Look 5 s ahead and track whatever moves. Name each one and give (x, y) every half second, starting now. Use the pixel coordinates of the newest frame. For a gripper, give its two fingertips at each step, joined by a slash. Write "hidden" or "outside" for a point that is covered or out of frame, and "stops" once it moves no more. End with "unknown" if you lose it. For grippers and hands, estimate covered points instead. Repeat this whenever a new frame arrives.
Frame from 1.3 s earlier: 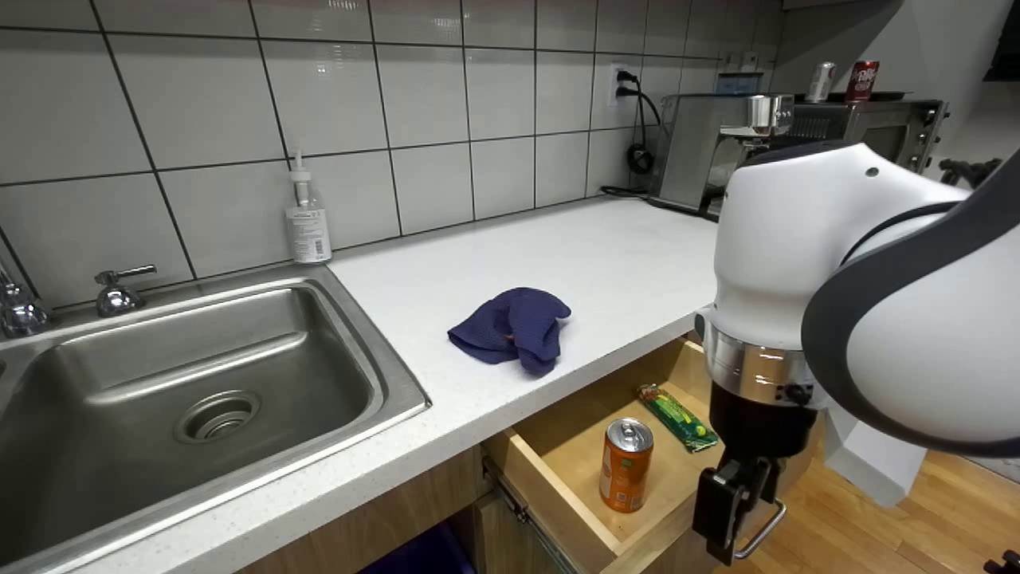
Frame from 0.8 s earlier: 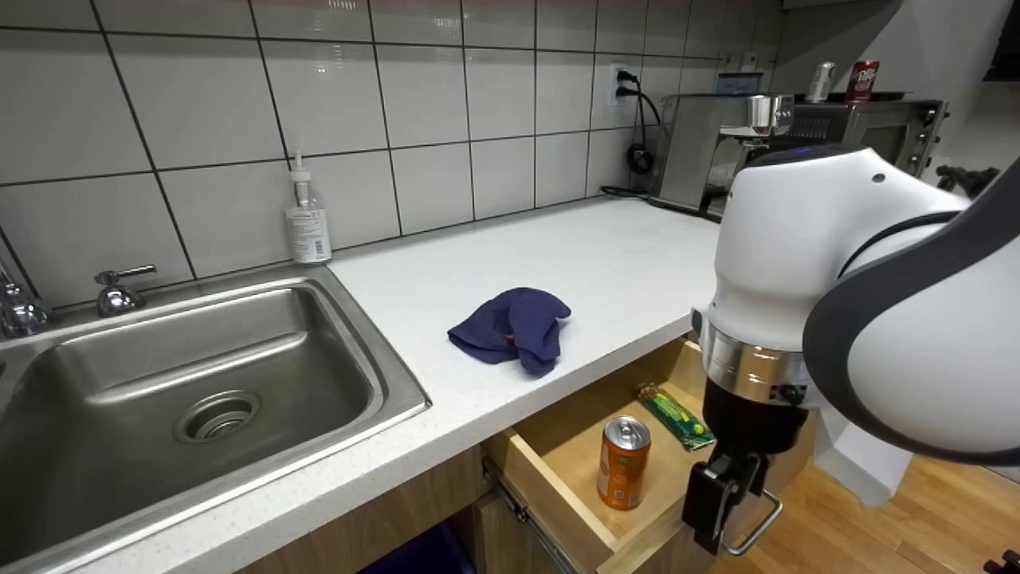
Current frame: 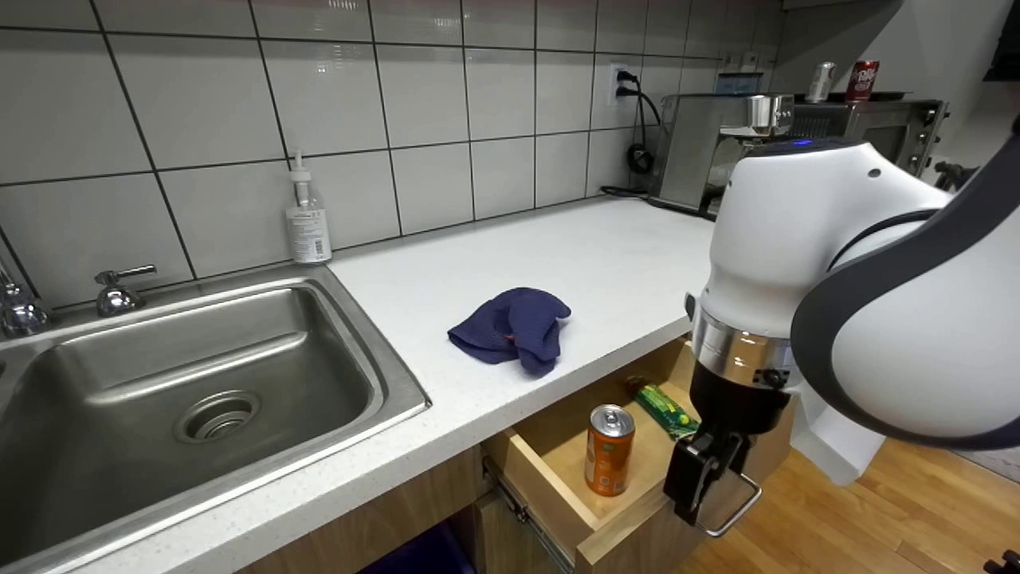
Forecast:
wooden drawer with metal handle: (642, 462) (633, 455) (625, 449) (619, 445) (612, 441) (607, 438) (601, 434) stops
orange soda can: (609, 450) (597, 440) (586, 430) (577, 422) (569, 415) stops
green snack bar: (665, 410) (658, 406) (652, 404) (646, 400) hidden hidden hidden hidden hidden hidden hidden
gripper: (726, 467)/(687, 516) (711, 451)/(672, 497) (694, 439)/(655, 482) (679, 428)/(639, 469) (667, 417)/(627, 455) (662, 411)/(622, 447) (654, 400)/(613, 434) (652, 395)/(612, 428) (653, 395)/(612, 428) (659, 396)/(618, 429) (672, 410)/(632, 447)

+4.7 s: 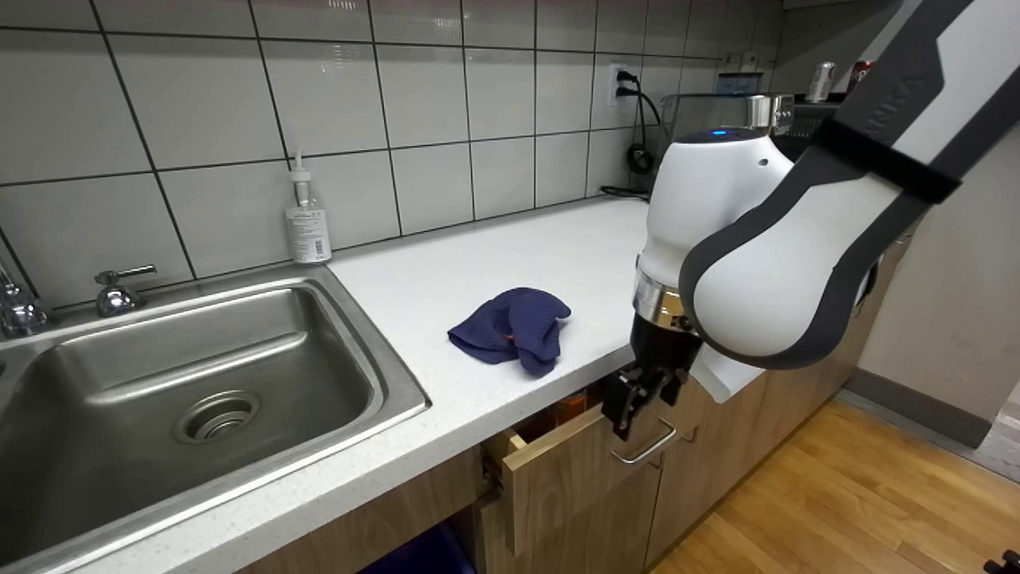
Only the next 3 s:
gripper: (663, 401)/(623, 435) (676, 408)/(635, 445) (681, 373)/(638, 408) (682, 331)/(636, 363) (709, 280)/(659, 306) (723, 274)/(669, 295) (724, 275)/(670, 296)

